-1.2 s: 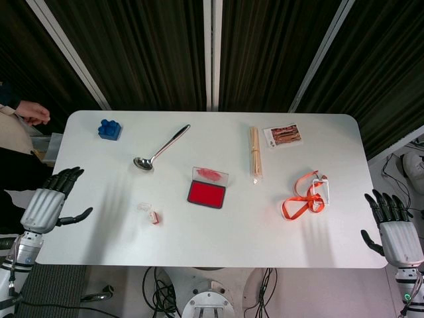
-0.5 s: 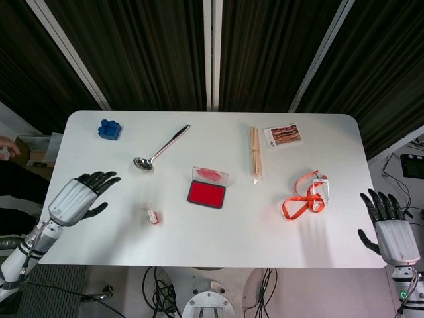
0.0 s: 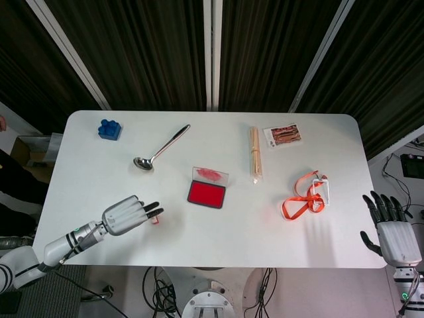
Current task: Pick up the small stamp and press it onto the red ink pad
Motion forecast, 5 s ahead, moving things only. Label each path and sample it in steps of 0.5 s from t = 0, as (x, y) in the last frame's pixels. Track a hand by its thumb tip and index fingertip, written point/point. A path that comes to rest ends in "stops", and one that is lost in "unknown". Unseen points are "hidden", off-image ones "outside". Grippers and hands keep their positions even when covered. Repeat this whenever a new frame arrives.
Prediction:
small white and red stamp: (154, 217) (154, 217) (154, 217) (154, 217) (154, 217) (154, 217) (156, 215) (169, 204) (192, 192) (208, 188) (208, 191)
left robot hand: (147, 217)/(163, 210) (149, 219)/(166, 211) (149, 220)/(164, 213) (151, 220)/(165, 214) (152, 221)/(165, 215) (153, 222)/(164, 216) (155, 220)/(164, 213) (168, 209)/(176, 201) (192, 197)/(199, 188) (209, 193)/(216, 185) (210, 194)/(216, 186)

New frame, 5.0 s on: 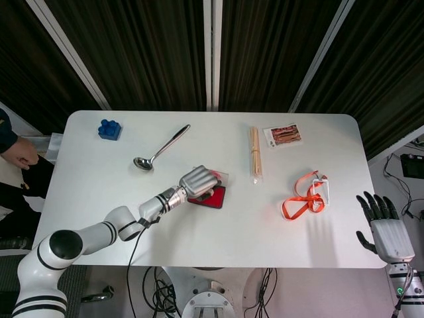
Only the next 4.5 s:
small white and red stamp: (208, 191) (207, 187) (179, 189) (151, 199) (148, 202) stops
left robot hand: (210, 194)/(216, 186) (209, 191)/(215, 184) (180, 194)/(185, 185) (152, 204)/(157, 196) (148, 207)/(154, 198) (148, 209)/(154, 200) (146, 208)/(154, 200) (134, 206)/(137, 186) (121, 203)/(120, 172) (111, 201)/(106, 160)

